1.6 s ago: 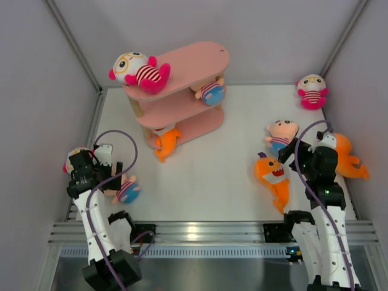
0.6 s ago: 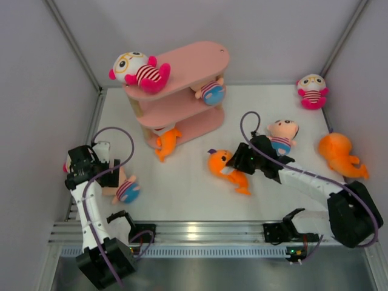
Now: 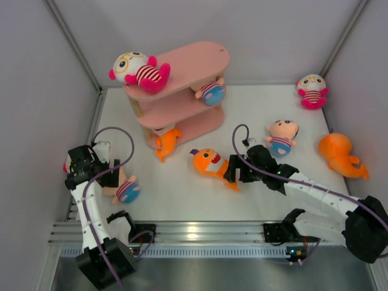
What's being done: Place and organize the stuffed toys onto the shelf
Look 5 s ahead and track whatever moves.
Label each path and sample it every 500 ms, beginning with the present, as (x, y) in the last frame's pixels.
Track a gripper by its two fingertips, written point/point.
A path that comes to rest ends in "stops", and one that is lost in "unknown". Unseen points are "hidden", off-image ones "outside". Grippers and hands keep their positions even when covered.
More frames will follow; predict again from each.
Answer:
orange shark plush: (213, 167) (211, 168) (208, 157) (208, 140) (206, 134) (196, 129) (192, 127) stops
orange shark plush: (166, 136) (166, 136) (166, 136) (166, 136) (166, 136) (166, 136) (168, 134) (172, 130) stops
robot's left gripper: (92, 180)/(115, 181) (91, 180)/(114, 182) (91, 181)/(114, 182) (89, 180)/(112, 182) (89, 179)/(112, 181) (86, 174)/(109, 176) (86, 174)/(110, 177) (87, 174)/(110, 177) (89, 174)/(112, 176) (89, 168)/(111, 170) (88, 166)/(111, 168)
robot's right gripper: (225, 176)/(242, 175) (225, 175)/(234, 174) (225, 169)/(226, 169) (222, 154)/(223, 154) (214, 144)/(214, 144) (200, 140)/(201, 140) (191, 137)/(195, 138) (197, 142)/(212, 143) (300, 130)/(313, 145) (348, 158)/(348, 179) (350, 160)/(350, 174)

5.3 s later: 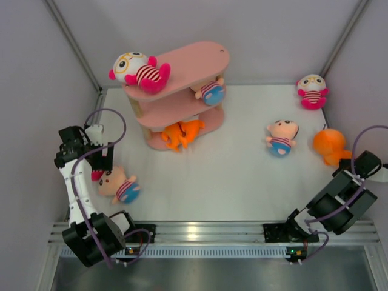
orange shark plush: (333, 149) (298, 111) (238, 132) (184, 150) (164, 152) (159, 160) (153, 167) (153, 170) (158, 175) (213, 145) (234, 118)
boy doll with blue shorts: (282, 137) (272, 133) stops
robot's left gripper: (89, 164)/(111, 165) (100, 157)/(121, 159) (130, 153)/(146, 165) (142, 156)/(154, 171) (142, 155)/(153, 171) (142, 168)/(143, 169) (133, 168)/(134, 170) (132, 169)/(132, 171) (129, 161)/(135, 182) (119, 162)/(136, 178) (112, 169)/(132, 179)
robot's right gripper: (346, 162)/(346, 163) (320, 107)/(320, 107) (255, 122)/(255, 122) (190, 142)/(191, 142) (172, 137)/(172, 137) (168, 161)/(178, 147) (180, 144)/(192, 136) (160, 180)/(171, 173) (173, 182)/(174, 181) (229, 157)/(230, 156) (246, 132)/(247, 132)

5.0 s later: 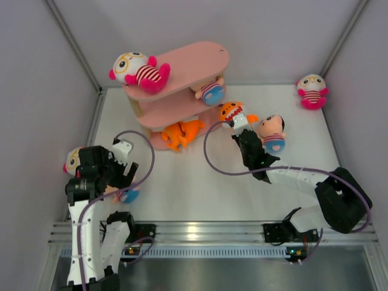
orange shark plush: (235, 116) (234, 115) (226, 114) (217, 113) (211, 112) (209, 113) (215, 119) (216, 119) (216, 119) (217, 118) (217, 116)
robot's right gripper: (247, 131)/(248, 131) (242, 126)/(243, 125) (235, 119)/(235, 119) (225, 120)/(226, 120) (218, 118)/(219, 117) (212, 126)/(221, 117) (213, 129)/(231, 118) (233, 124)/(249, 126) (222, 131)/(234, 133) (225, 130)/(225, 130) (225, 124)/(225, 124)

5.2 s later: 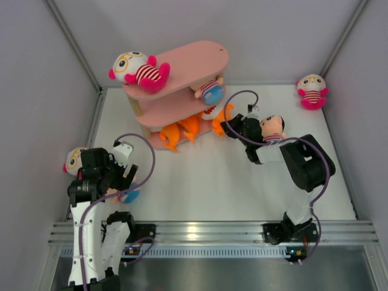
orange shark plush: (216, 115) (212, 110) (209, 111) (206, 112) stops
boy doll with blue shorts: (272, 133) (272, 133) (272, 133) (272, 133) (272, 133) (272, 133) (272, 133) (270, 129) (236, 134) (187, 126) (178, 109)
robot's right gripper: (222, 123)/(223, 123) (217, 114)/(218, 115) (213, 116)/(214, 117) (211, 119)/(213, 121) (209, 121)/(220, 127) (246, 130)/(261, 135) (271, 146)/(283, 156) (273, 145)/(273, 146) (243, 159)/(243, 159) (195, 137)/(195, 138) (182, 119)/(182, 120)

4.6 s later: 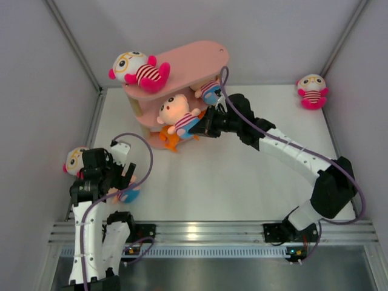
boy doll with blue shorts: (179, 116) (177, 107) (176, 99) stops
boy doll with blue shorts: (119, 186) (119, 186) (119, 186) (119, 186) (122, 188) (128, 182) (138, 177) (146, 177) (147, 177) (146, 177) (153, 176)
robot's left gripper: (105, 171)/(126, 179) (105, 171)/(126, 179) (104, 170)/(125, 179) (106, 177)/(124, 185) (94, 180)/(113, 186) (115, 186)/(115, 186) (122, 171)/(123, 171) (133, 175)/(134, 175) (134, 176)/(134, 176) (134, 176)/(134, 176) (125, 171)/(136, 178)
robot's right gripper: (189, 132)/(190, 132) (181, 117)/(181, 117) (183, 110)/(188, 113) (183, 104)/(191, 110) (185, 106)/(194, 111) (191, 108)/(200, 110) (178, 165)/(177, 144) (169, 192)/(157, 175) (166, 198)/(153, 183) (159, 188)/(148, 175) (156, 183)/(156, 182)

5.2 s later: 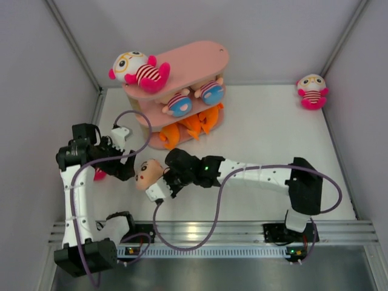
boy doll with blue shorts: (156, 175) (149, 125) (152, 118) (154, 108) stops
pink and white doll with glasses: (312, 92) (312, 92) (312, 92) (312, 92) (312, 92) (312, 92) (312, 92) (312, 92) (313, 91) (314, 88) (314, 81)
robot's left gripper: (116, 164)/(134, 174) (104, 162)/(126, 171) (102, 168)/(125, 176) (102, 168)/(124, 177) (102, 168)/(124, 177) (102, 168)/(125, 177) (102, 168)/(125, 178) (104, 171)/(126, 180) (99, 172)/(122, 179) (94, 171)/(117, 176) (93, 169)/(116, 174)
robot's right gripper: (164, 181)/(163, 180) (156, 135)/(156, 134) (158, 129)/(158, 128) (161, 113)/(161, 112) (158, 114)/(158, 111) (161, 124)/(160, 107) (170, 133)/(171, 112) (270, 93)/(290, 93) (310, 97)/(321, 109) (310, 100)/(318, 112) (314, 106)/(314, 106)

